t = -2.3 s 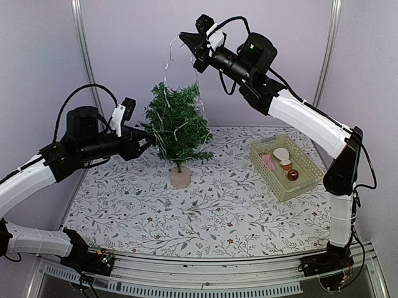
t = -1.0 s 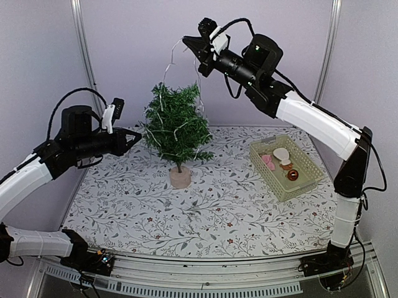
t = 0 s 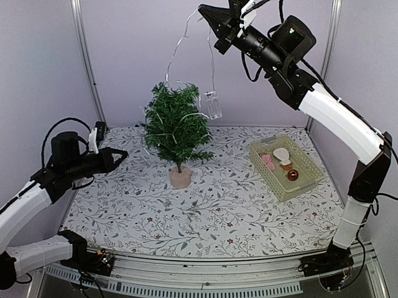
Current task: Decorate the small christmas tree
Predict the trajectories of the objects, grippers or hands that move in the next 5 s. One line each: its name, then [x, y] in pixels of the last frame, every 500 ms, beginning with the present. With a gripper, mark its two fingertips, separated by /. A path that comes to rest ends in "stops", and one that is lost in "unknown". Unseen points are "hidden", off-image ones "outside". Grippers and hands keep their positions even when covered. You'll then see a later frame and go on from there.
robot's left gripper: [127, 153]/[127, 153] [125, 159]/[125, 159] [127, 173]/[127, 173] [125, 175]/[125, 175] [140, 157]/[140, 157] [139, 157]/[139, 157] [120, 157]/[120, 157] [108, 139]/[108, 139] [114, 132]/[114, 131] [93, 119]/[101, 110] [105, 139]/[113, 126]
robot's right gripper: [200, 8]/[200, 8] [199, 9]/[199, 9] [200, 7]/[200, 7] [200, 7]/[200, 7] [199, 7]/[199, 7] [200, 7]/[200, 7] outside [201, 22]/[201, 22] [208, 34]/[208, 34] [201, 35]/[201, 35] [199, 35]/[199, 35]

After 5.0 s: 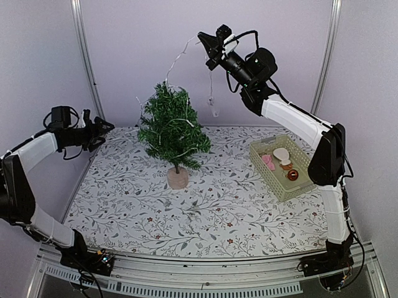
string lights with clear battery box: [183, 99] [186, 102] [187, 101] [187, 101] [185, 101] [181, 101] [183, 101] [190, 100] [198, 100] [203, 103] [206, 105]
robot's left gripper: [105, 139]/[113, 126] [111, 136]/[116, 125] [133, 88]/[136, 85] [144, 98]/[146, 94] [148, 100]/[149, 98] [139, 89]/[139, 89] [142, 71]/[142, 71] [166, 70]/[166, 70] [170, 73]/[174, 69] [152, 70]/[160, 65] [148, 74]/[156, 69]
robot's right gripper: [199, 35]/[199, 35] [199, 35]/[199, 35] [197, 36]/[197, 36] [197, 37]/[197, 37] [197, 37]/[197, 37] [195, 40]/[195, 40] [204, 41]/[204, 41] [230, 42]/[230, 42] [252, 21]/[252, 21] [273, 25]/[273, 25] [263, 43]/[263, 43]

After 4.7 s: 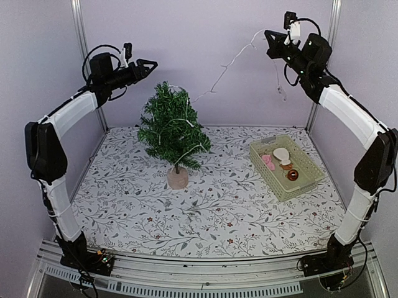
string lights with clear battery box: [205, 104] [207, 106] [208, 107] [209, 119] [207, 121] [199, 131] [193, 120] [186, 120] [172, 125] [161, 130] [159, 126]
robot's left gripper: [149, 69]/[156, 65] [147, 76]/[155, 71] [141, 72]/[150, 68] [136, 66]/[146, 64] [135, 72]/[147, 75] [155, 102]/[164, 116] [204, 127]/[214, 145] [207, 138]/[207, 138] [171, 130]/[171, 130] [130, 111]/[130, 111] [119, 90]/[119, 90]
robot's right gripper: [266, 32]/[266, 32] [269, 49]/[269, 49] [281, 41]/[281, 41] [283, 67]/[283, 67] [259, 78]/[259, 78] [230, 70]/[230, 70] [208, 72]/[208, 72] [202, 70]/[202, 70] [198, 87]/[199, 85] [197, 97]/[203, 87] [212, 83]/[221, 76]

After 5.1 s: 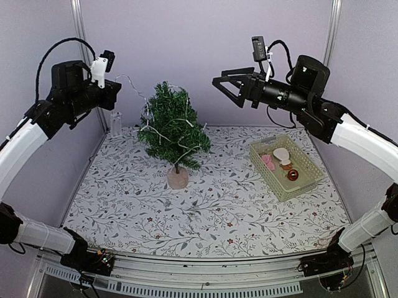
string lights with clear battery box: [159, 125] [164, 118] [167, 114] [173, 119] [175, 123] [175, 123] [174, 121] [175, 119] [177, 120] [177, 117] [177, 116]
robot's left gripper: [120, 86]/[120, 86] [135, 69]/[135, 69] [149, 54]/[149, 54] [160, 68]/[160, 68] [163, 89]/[163, 90] [154, 81]/[159, 87] [153, 79]/[154, 81] [163, 67]/[163, 67] [179, 74]/[179, 74] [177, 69]/[177, 69] [181, 62]/[181, 62]
robot's right gripper: [214, 81]/[223, 75] [219, 78]/[228, 72] [219, 78]/[228, 72] [219, 79]/[228, 72] [220, 79]/[229, 72] [220, 79]/[229, 72] [220, 79]/[229, 72] [220, 79]/[229, 72] [220, 80]/[229, 72] [220, 79]/[229, 72] [204, 72]/[210, 68]

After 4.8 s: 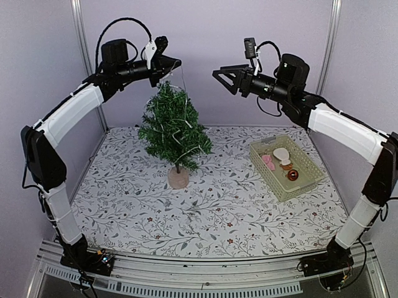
robot's left gripper: [180, 63]/[180, 63] [182, 62]/[182, 62] [183, 62]/[183, 62] [185, 63]/[185, 63] [177, 58]/[182, 67] [155, 52]/[164, 63] [140, 66]/[153, 75] [117, 92]/[136, 95] [111, 108]/[130, 104] [115, 118]/[132, 114] [113, 118]/[131, 113]
robot's right gripper: [214, 74]/[221, 70] [194, 78]/[199, 73] [185, 86]/[189, 81] [185, 86]/[185, 86] [197, 82]/[197, 82] [198, 92]/[198, 92] [195, 108]/[202, 103] [208, 91]/[219, 84] [257, 108]/[269, 109] [287, 154]/[300, 157] [290, 171]/[301, 174]

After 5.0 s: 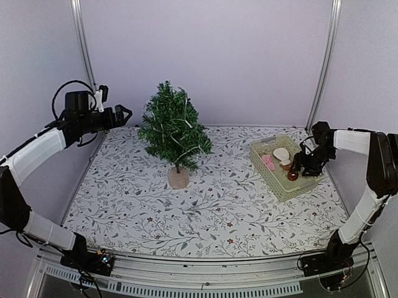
shiny copper-red ball ornament: [292, 175] [292, 175] [292, 172] [292, 168] [289, 158] [268, 150] [239, 161] [222, 168] [214, 171] stops
robot's left gripper: [113, 118]/[131, 113] [112, 118]/[129, 113] [110, 117]/[128, 112] [107, 116]/[125, 112] [106, 115]/[126, 114] [111, 122]/[130, 130] [138, 149]/[150, 163] [184, 175]/[192, 184] [193, 177]/[200, 183] [197, 173]/[203, 177] [197, 173]/[202, 176]
robot's right gripper: [290, 171]/[302, 174] [286, 175]/[297, 179] [286, 174]/[295, 178] [287, 167]/[296, 170] [288, 156]/[296, 159] [264, 147]/[270, 148] [234, 159]/[239, 158] [217, 170]/[224, 168] [207, 173]/[215, 171] stops

